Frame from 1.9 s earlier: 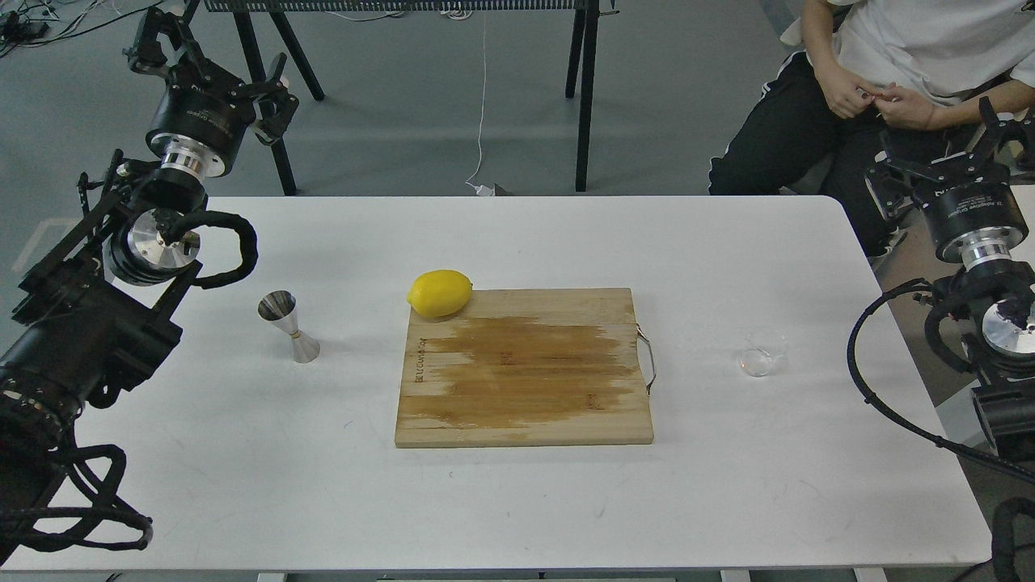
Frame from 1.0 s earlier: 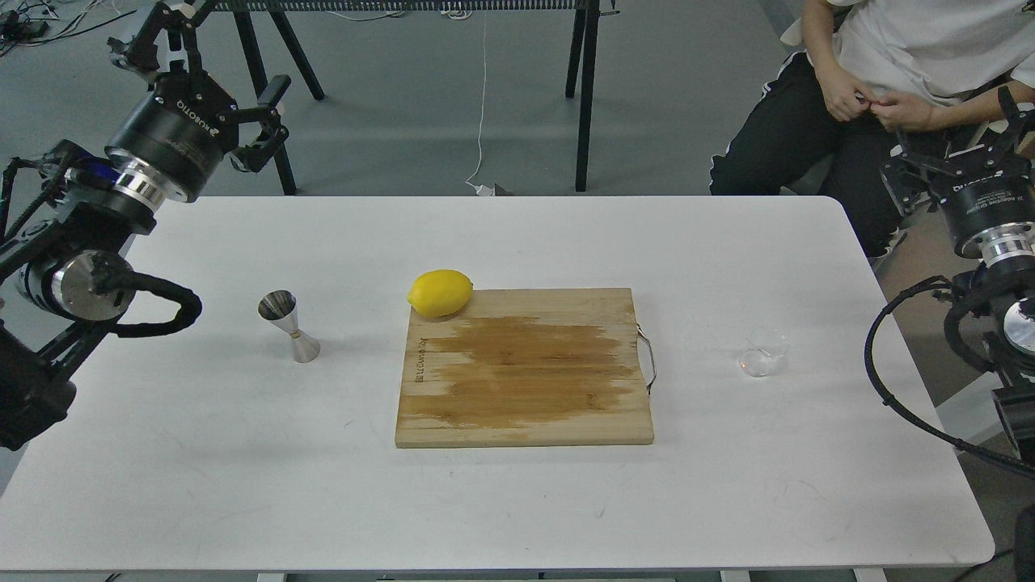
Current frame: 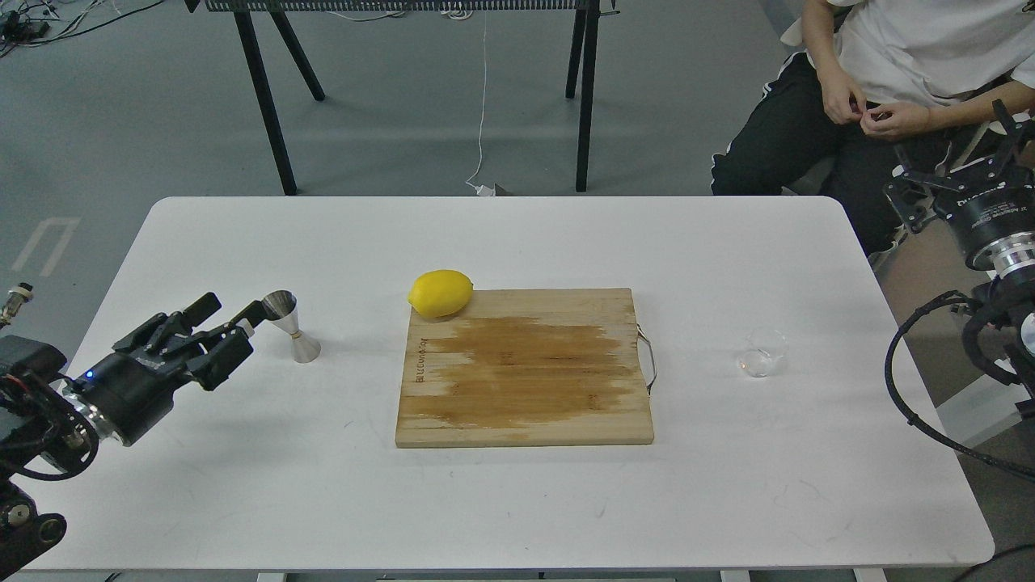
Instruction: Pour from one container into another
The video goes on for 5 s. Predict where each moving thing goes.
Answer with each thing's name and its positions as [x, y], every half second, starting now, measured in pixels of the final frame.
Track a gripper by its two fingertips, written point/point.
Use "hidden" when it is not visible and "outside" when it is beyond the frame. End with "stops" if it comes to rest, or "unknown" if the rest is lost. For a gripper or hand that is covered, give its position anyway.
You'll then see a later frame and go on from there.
steel jigger: [289, 327] [289, 327] [289, 326] [287, 325] [293, 315] [318, 270] [369, 212] [499, 286] [545, 320] [542, 324] [535, 330]
robot's left gripper: [264, 309]/[221, 300] [270, 369]/[224, 353] [306, 351]/[263, 337] [311, 330]/[286, 323] [304, 327]/[299, 325] [302, 316]/[296, 315] [388, 218]/[384, 215] [554, 306]/[552, 301] [567, 330]/[564, 325] [554, 337]/[545, 327] [553, 343]/[537, 325]
robot's right gripper: [997, 104]/[906, 144] [999, 105]/[908, 145] [995, 105]/[904, 145] [999, 105]/[907, 145] [997, 108]/[907, 147] [998, 107]/[907, 147] [1016, 124]/[924, 162] outside/[945, 163] outside/[956, 167] stops

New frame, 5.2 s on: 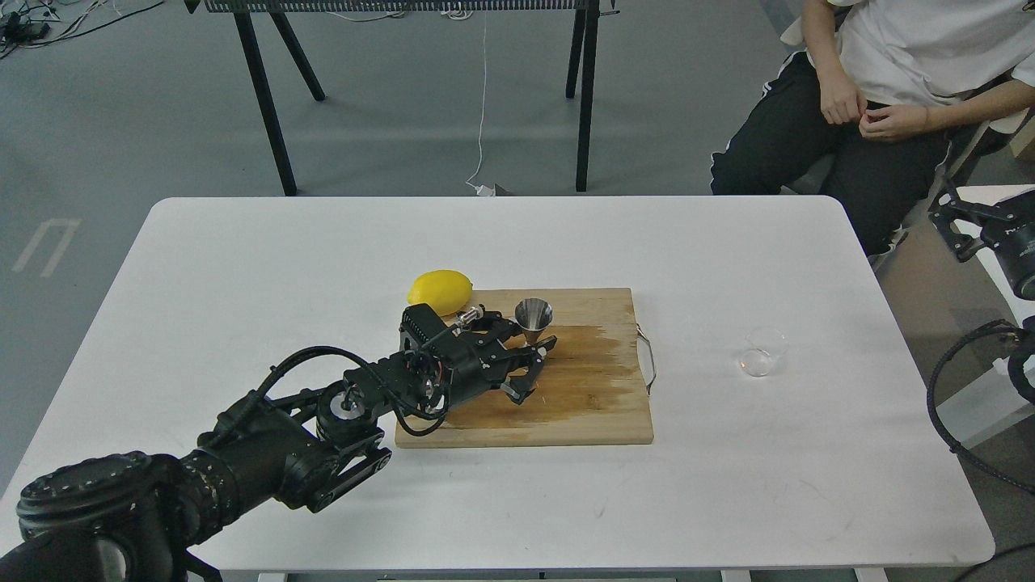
small clear glass cup: [762, 354] [762, 354] [762, 354] [762, 354] [762, 354] [762, 354] [762, 354] [762, 354] [762, 354] [764, 349] [755, 331]
robot's left gripper: [560, 355]/[531, 321] [554, 368]/[523, 329] [516, 374]/[484, 335] [452, 334]/[414, 301] [312, 81]/[320, 130] [183, 54]/[259, 113] [198, 71]/[271, 128] [198, 85]/[270, 141] [200, 91]/[272, 147] [196, 87]/[268, 143] [190, 84]/[263, 140]
robot's right gripper: outside/[955, 173] outside/[955, 178] outside/[962, 179] outside/[1004, 205] outside/[1016, 257] [997, 361]/[914, 377] [885, 364]/[813, 379] [826, 371]/[763, 381] [796, 362]/[739, 368] [779, 351]/[744, 355] [757, 334]/[737, 337]

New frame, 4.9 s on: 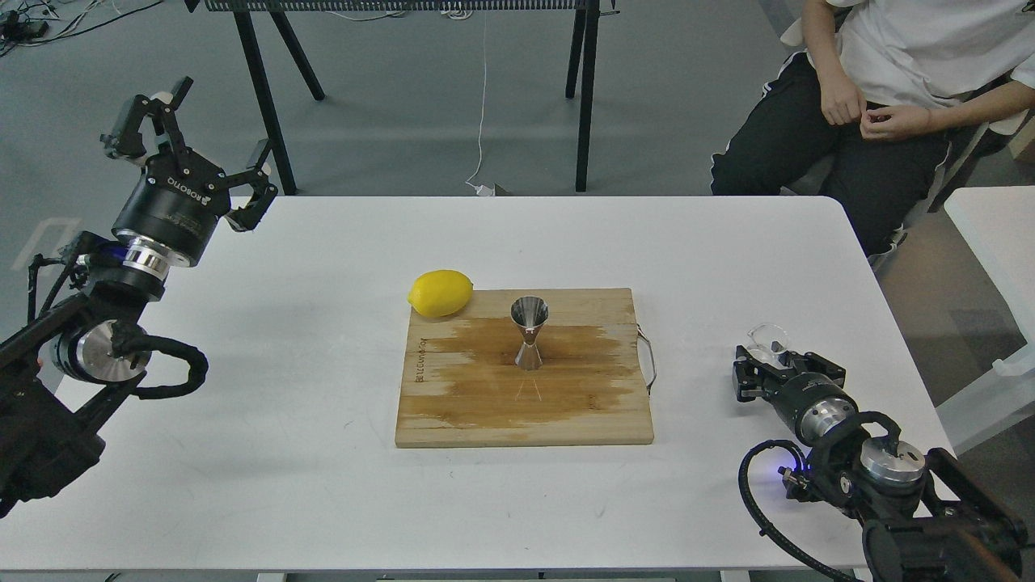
small clear glass cup: [767, 346] [728, 294] [639, 274] [577, 260] [566, 270] [555, 273] [543, 274] [544, 276] [529, 279] [533, 270] [542, 270]
robot's right gripper: [770, 346]/[749, 348] [728, 292]/[707, 300] [622, 244]/[603, 259] [584, 242]/[572, 263] [577, 246]/[568, 268] [566, 241]/[561, 263] [545, 244]/[545, 263] [554, 242]/[558, 260] [526, 247]/[533, 263] [529, 243]/[538, 257] [540, 244]/[550, 255]

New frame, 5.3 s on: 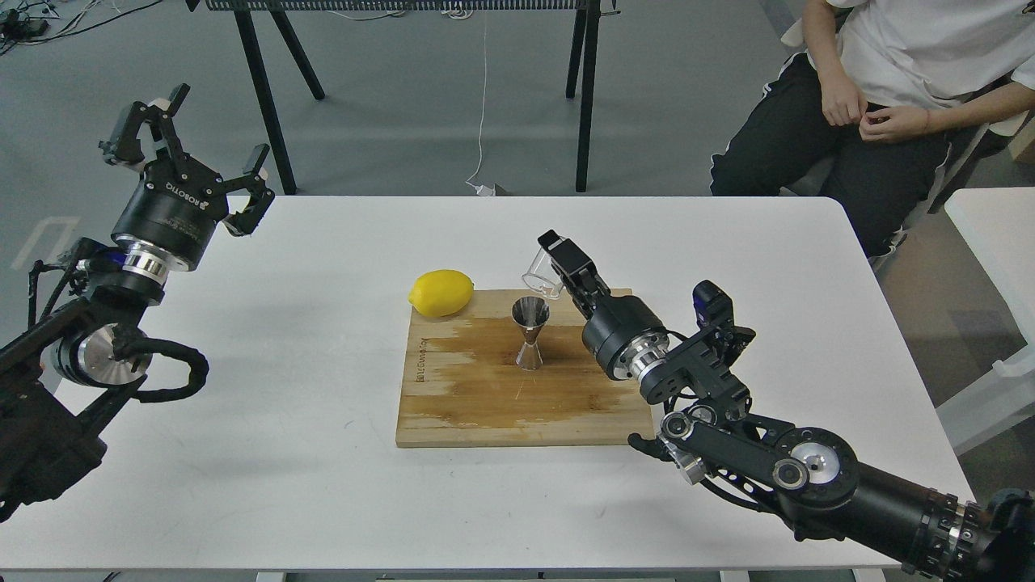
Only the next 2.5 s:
small clear glass cup: [547, 272] [657, 258] [759, 278] [781, 330] stops
robot's left gripper: [188, 91]/[261, 145] [198, 102]/[270, 155] [151, 81]/[235, 129] [144, 80]/[230, 127] stops
robot's right gripper: [552, 232]/[557, 248] [690, 193]/[675, 214] [779, 289]/[758, 297] [784, 328]/[757, 335] [800, 330]/[757, 340] [811, 318]/[753, 332]

